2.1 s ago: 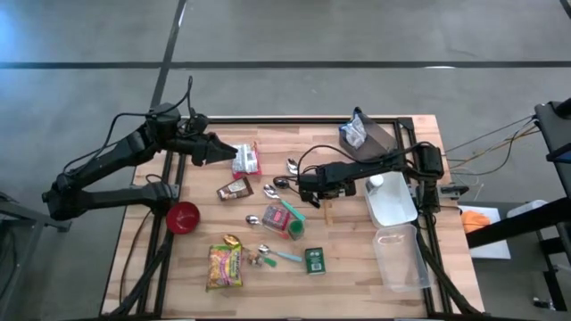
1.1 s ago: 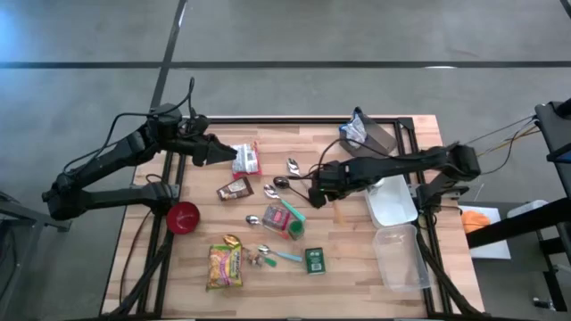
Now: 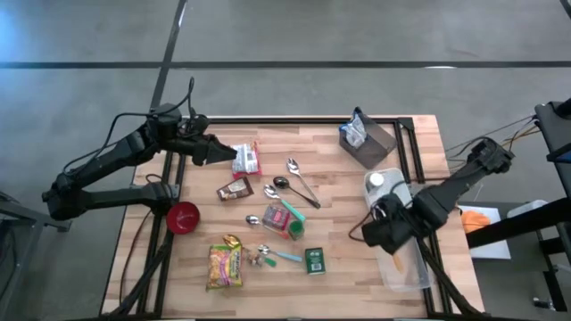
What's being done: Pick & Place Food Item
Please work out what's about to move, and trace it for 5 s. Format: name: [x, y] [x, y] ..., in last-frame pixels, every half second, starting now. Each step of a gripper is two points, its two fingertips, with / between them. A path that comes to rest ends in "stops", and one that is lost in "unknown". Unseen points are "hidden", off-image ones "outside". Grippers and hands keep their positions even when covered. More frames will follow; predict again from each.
wooden-handled spoon: [386, 242] [395, 249] [404, 256] [402, 255] [397, 253] stops
robot's left gripper: [237, 153]/[236, 157] [237, 153]/[236, 157] [237, 153]/[236, 157] [237, 150]/[237, 154] [237, 150]/[238, 154] [237, 150]/[238, 154] [237, 150]/[238, 154] [237, 151]/[238, 154] [241, 151]/[246, 155] [235, 144]/[248, 145] [228, 143]/[241, 143]
robot's right gripper: [383, 232]/[384, 232] [392, 249]/[392, 249] [398, 251]/[398, 250] [395, 244]/[395, 244] [391, 247]/[391, 247] [390, 246]/[390, 245] [388, 248]/[391, 246] [386, 255]/[395, 248] [395, 244]/[406, 236] [378, 223]/[390, 217] [364, 215]/[375, 208]

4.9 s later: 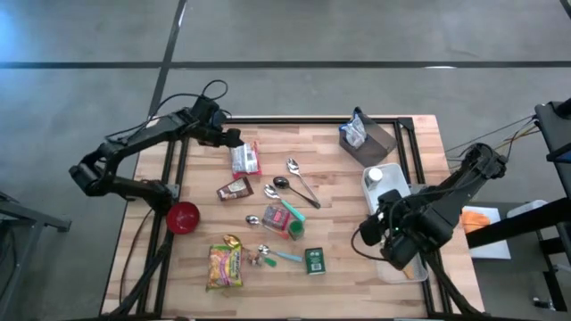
silver spoon: [302, 178] [302, 178] [302, 178] [302, 178] [302, 179] [302, 179] [303, 179] [312, 180] [338, 192] [368, 213] [382, 229]
robot's left gripper: [229, 144]/[243, 144] [228, 149]/[241, 149] [224, 148]/[236, 150] [220, 153]/[231, 158] [216, 154]/[226, 160] [215, 161]/[225, 166] [223, 158]/[229, 164] [227, 155]/[231, 164] [228, 157]/[232, 167] [234, 150]/[234, 161] [243, 152]/[245, 160]
robot's right gripper: [367, 216]/[379, 209] [354, 205]/[367, 200] [319, 172]/[330, 168] [299, 174]/[309, 167] [295, 185]/[303, 177] [297, 182]/[303, 176] [299, 179]/[299, 178] [306, 178]/[306, 178] [325, 185]/[326, 184] [363, 208]/[363, 208] [380, 223]/[380, 223]

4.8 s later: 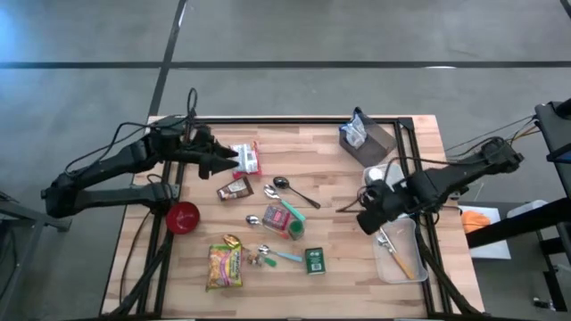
silver spoon: [378, 227] [388, 232] [397, 250] [395, 250] [394, 251] stops
robot's left gripper: [239, 155]/[240, 164] [248, 147]/[249, 155] [248, 146]/[250, 153] [247, 146]/[250, 153] [247, 146]/[250, 153] [247, 147]/[250, 153] [247, 147]/[250, 153] [227, 145]/[239, 141] [225, 146]/[239, 141] [226, 150]/[240, 144] [233, 149]/[240, 146]
robot's right gripper: [373, 218]/[374, 218] [384, 225]/[385, 224] [391, 241]/[391, 241] [392, 245]/[393, 245] [390, 247]/[390, 246] [390, 247]/[390, 246] [386, 253]/[393, 248] [384, 261]/[392, 254] [381, 252]/[391, 245] stops

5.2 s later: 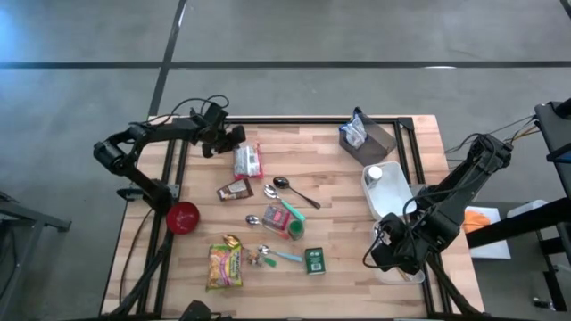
red and white snack bag: [248, 161] [251, 159] [256, 153] [261, 151] [265, 152] [268, 155] stops
robot's left gripper: [236, 149]/[239, 148] [249, 144]/[249, 144] [255, 138]/[255, 138] [256, 134]/[256, 134] [259, 134]/[259, 134] [262, 140]/[262, 140] [262, 141]/[262, 141] [262, 139]/[262, 139] [262, 138]/[262, 138] [262, 137]/[262, 136] [260, 132]/[256, 132]
robot's right gripper: [379, 256]/[388, 249] [372, 249]/[382, 243] [347, 218]/[355, 211] [314, 180]/[321, 171] [290, 164]/[301, 148] [266, 162]/[277, 139] [260, 163]/[269, 141] [263, 156]/[267, 147] stops

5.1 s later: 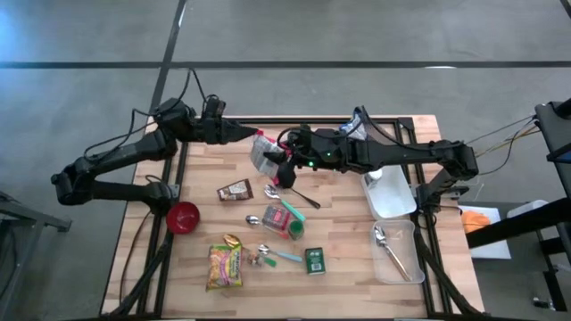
red and white snack bag: [269, 156] [300, 134] [333, 120] [355, 125] [358, 132] [361, 136] [363, 139] stops
robot's left gripper: [258, 131]/[254, 131] [254, 134]/[250, 135] [253, 138]/[249, 139] [247, 139]/[241, 141] [247, 141]/[242, 143] [247, 143]/[242, 144] stops
robot's right gripper: [265, 153]/[268, 148] [293, 125]/[298, 123] [326, 113]/[333, 112] [357, 115]/[364, 116] [367, 120]/[374, 121] [363, 124]/[370, 125] [361, 129]/[367, 130] [356, 131]/[368, 131] [350, 125]/[368, 125] [310, 150]/[324, 143] [295, 182]/[302, 174]

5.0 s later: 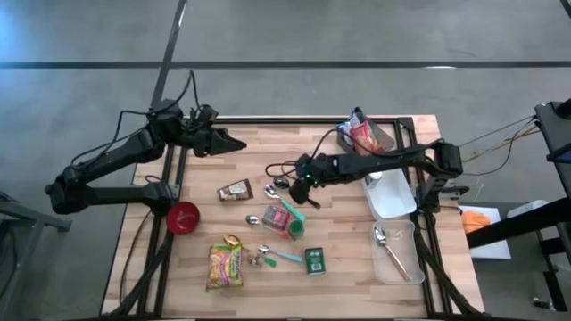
black spoon: [294, 191] [294, 191] [294, 191] [296, 191] [301, 185] [325, 181] [348, 196] [374, 216] [394, 237] [400, 251] [399, 251]
robot's left gripper: [247, 146]/[243, 148] [246, 151]/[243, 153] [245, 154]/[242, 156] [245, 154]/[242, 156] [245, 154]/[242, 156] [246, 152]/[243, 155] [247, 143]/[246, 145] [252, 136]/[254, 137] [254, 131]/[256, 131] stops
robot's right gripper: [294, 183]/[301, 175] [287, 193]/[291, 183] [289, 194]/[292, 187] [292, 192]/[293, 192] [296, 185]/[296, 185] [320, 175]/[320, 175] [344, 192]/[344, 192] [370, 210]/[370, 210] [391, 235]/[391, 235] [394, 247]/[394, 247] [396, 247]/[396, 247]

